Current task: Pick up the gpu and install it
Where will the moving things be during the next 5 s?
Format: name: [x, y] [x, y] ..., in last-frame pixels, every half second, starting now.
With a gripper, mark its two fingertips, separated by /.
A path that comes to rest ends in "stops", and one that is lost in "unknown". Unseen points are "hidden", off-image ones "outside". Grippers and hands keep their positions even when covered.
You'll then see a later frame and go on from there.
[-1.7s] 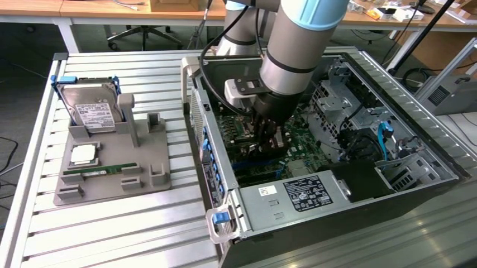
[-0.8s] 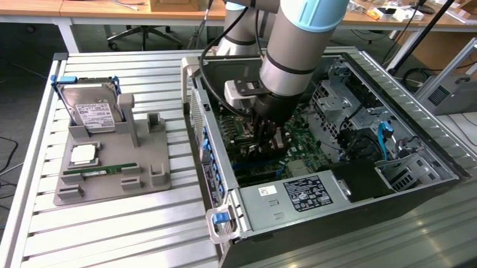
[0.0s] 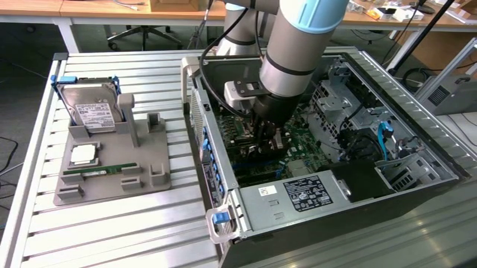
gripper: [255, 144]/[258, 151] [255, 144]/[258, 151] [255, 145]/[257, 151] [255, 145]/[257, 151] [254, 142]/[258, 154] [254, 140]/[259, 154] [255, 132]/[261, 146] [256, 128]/[260, 137] [262, 132]/[262, 132] [269, 132]/[269, 132] [275, 131]/[275, 131]

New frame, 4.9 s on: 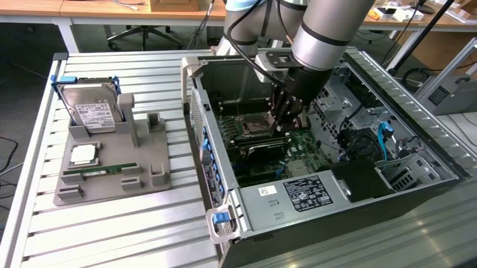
gripper: [275, 131]/[275, 131] [275, 131]/[275, 131] [275, 131]/[275, 131] [268, 133]/[268, 133] [256, 136]/[256, 136] [248, 140]/[248, 140] [244, 143]/[244, 143] stops

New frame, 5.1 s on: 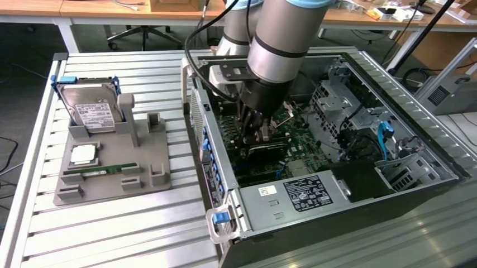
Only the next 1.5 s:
gripper: [243, 143]/[243, 143] [250, 142]/[250, 142] [264, 140]/[264, 140] [273, 139]/[274, 139]

